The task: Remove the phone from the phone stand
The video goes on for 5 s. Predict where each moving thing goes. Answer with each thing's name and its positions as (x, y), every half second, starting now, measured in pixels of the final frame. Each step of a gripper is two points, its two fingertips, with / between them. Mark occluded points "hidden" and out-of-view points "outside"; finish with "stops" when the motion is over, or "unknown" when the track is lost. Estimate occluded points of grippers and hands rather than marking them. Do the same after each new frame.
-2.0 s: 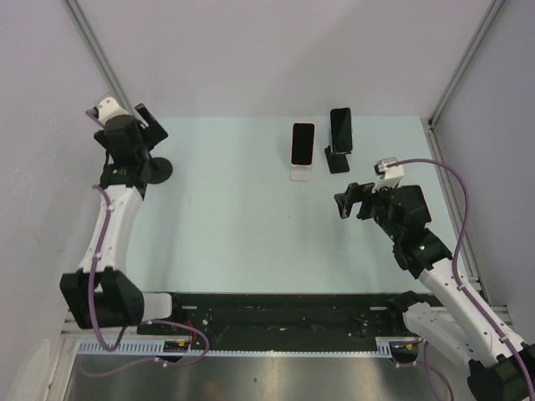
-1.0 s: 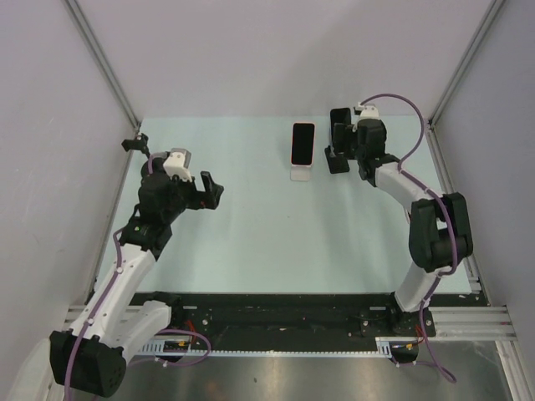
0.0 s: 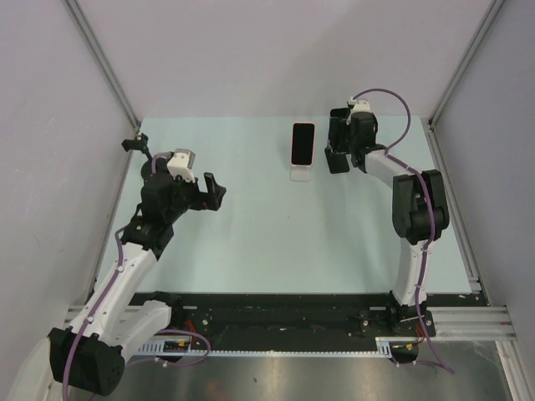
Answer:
black phone with clear case: (341, 131) (340, 131) (339, 132) (339, 121) (354, 136) (377, 176) (389, 203) stops
robot's right gripper: (331, 138)/(356, 138) (331, 138)/(352, 136) (330, 138)/(351, 136) (330, 128)/(352, 126) (346, 138)/(369, 136) (368, 197)/(392, 196) (379, 209)/(401, 209) (378, 215)/(399, 214) (380, 212)/(402, 212) (380, 212)/(401, 211) (376, 208)/(403, 206)

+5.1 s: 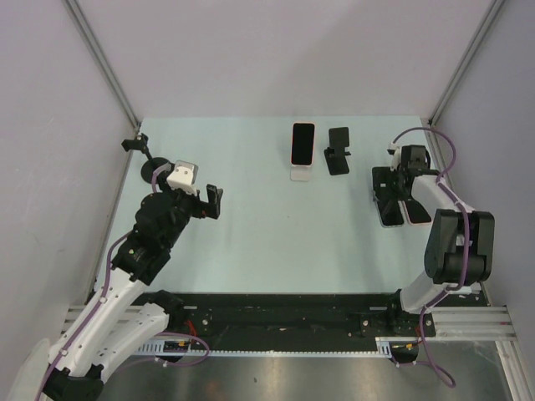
black folding phone stand: (338, 151) (338, 151) (337, 151) (337, 152) (347, 163) (326, 185) (290, 211) (281, 221) (277, 221) (265, 213) (208, 173)
robot's left gripper: (190, 181)/(221, 189) (193, 182)/(224, 190) (197, 185)/(227, 193) (199, 186)/(228, 195) (202, 187)/(231, 196) (221, 190)/(249, 197) (250, 188)/(278, 194) (258, 194)/(286, 198) (266, 200)/(287, 201) (255, 193)/(276, 194) (190, 154)/(212, 152)
robot's right gripper: (375, 198)/(402, 198) (346, 159)/(365, 162) (337, 144)/(351, 148) (336, 145)/(337, 145) (347, 157)/(347, 157) (322, 180)/(322, 180) (283, 208)/(283, 208) (275, 219)/(275, 219) (275, 219)/(275, 219) (271, 222)/(283, 212) (282, 219)/(299, 207)

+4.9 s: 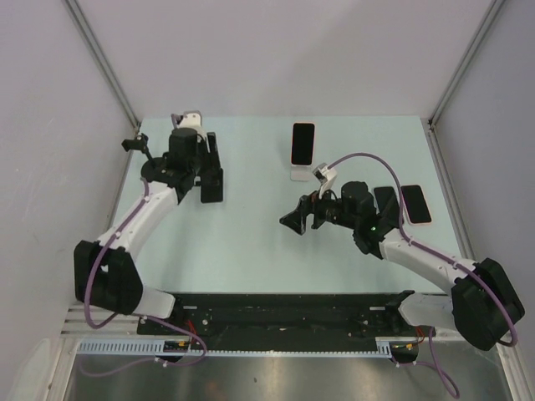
black folding phone stand: (211, 175) (189, 160) (180, 164) stops
robot's left gripper: (195, 157)/(217, 156) (178, 142)/(198, 142) (169, 146)/(189, 147) (170, 145)/(192, 147) (167, 133)/(194, 133) (192, 136)/(223, 138) (181, 168)/(212, 167) stops
robot's right gripper: (281, 219)/(297, 206) (289, 218)/(307, 206) (293, 216)/(310, 205) (293, 217)/(311, 205) (308, 204)/(329, 195) (316, 179)/(341, 177) (291, 161)/(318, 158) (290, 145)/(317, 146) (292, 144)/(317, 145) (294, 143)/(315, 144) (292, 144)/(313, 143)

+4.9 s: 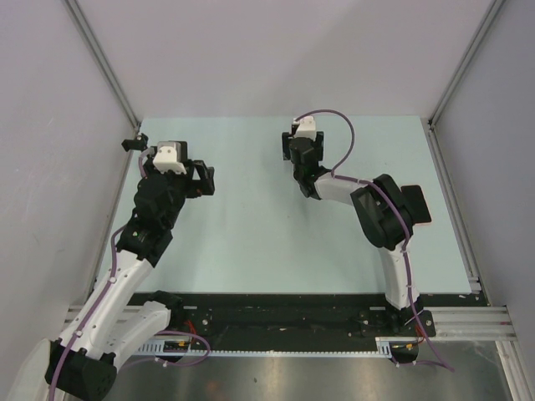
phone with pink case: (302, 144) (298, 135) (321, 133) (354, 187) (355, 207) (359, 211) stops
robot's right gripper: (292, 144)/(313, 143) (287, 134)/(309, 132) (312, 135)/(336, 132) (344, 188)/(368, 184) (345, 206)/(367, 203) (350, 212)/(371, 210) (351, 211)/(372, 208) stops

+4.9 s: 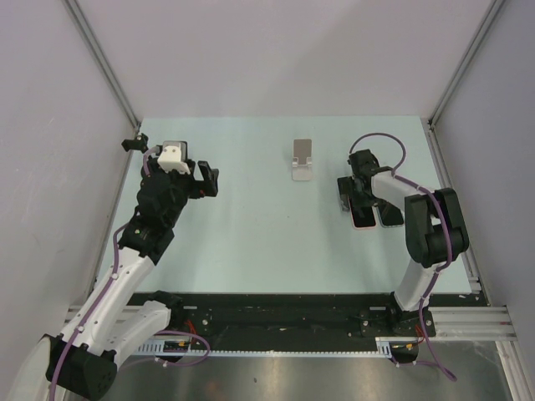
white phone stand: (302, 160) (302, 160) (302, 160) (302, 160) (302, 160) (302, 160) (280, 164) (230, 167) (213, 171) (207, 170) (205, 168)
robot's left gripper: (186, 168)/(216, 169) (189, 169)/(219, 170) (225, 177)/(253, 181) (275, 156)/(303, 161) (288, 147)/(314, 149) (292, 150)/(312, 152) (282, 154)/(300, 156) (217, 156)/(235, 157) (202, 163)/(220, 164) (197, 160)/(215, 161) (198, 157)/(216, 159)
robot's right gripper: (349, 209)/(374, 205) (342, 204)/(369, 199) (354, 162)/(388, 162) (398, 185)/(436, 190) (400, 194)/(437, 200) (397, 193)/(434, 198) (396, 194)/(432, 198) (394, 194)/(430, 197) (393, 194)/(429, 197) (391, 194)/(426, 196) (388, 194)/(424, 196)

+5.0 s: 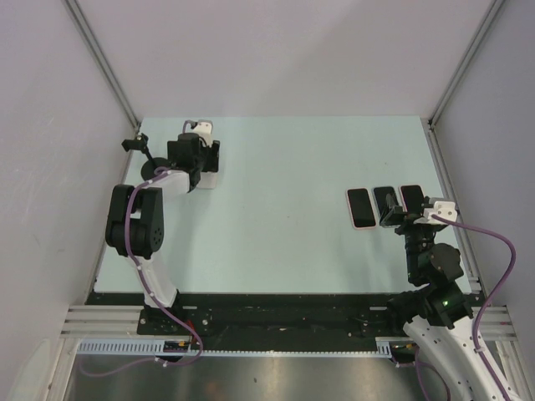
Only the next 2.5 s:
robot's left gripper: (198, 157)/(216, 159) (193, 157)/(218, 161) (178, 137)/(207, 137) (125, 162)/(159, 154) (109, 202)/(142, 191) (112, 208)/(142, 194)
robot's right gripper: (388, 194)/(424, 196) (388, 194)/(424, 196) (390, 195)/(426, 196) (394, 195)/(430, 197) (399, 195)/(436, 199) (403, 193)/(440, 199)

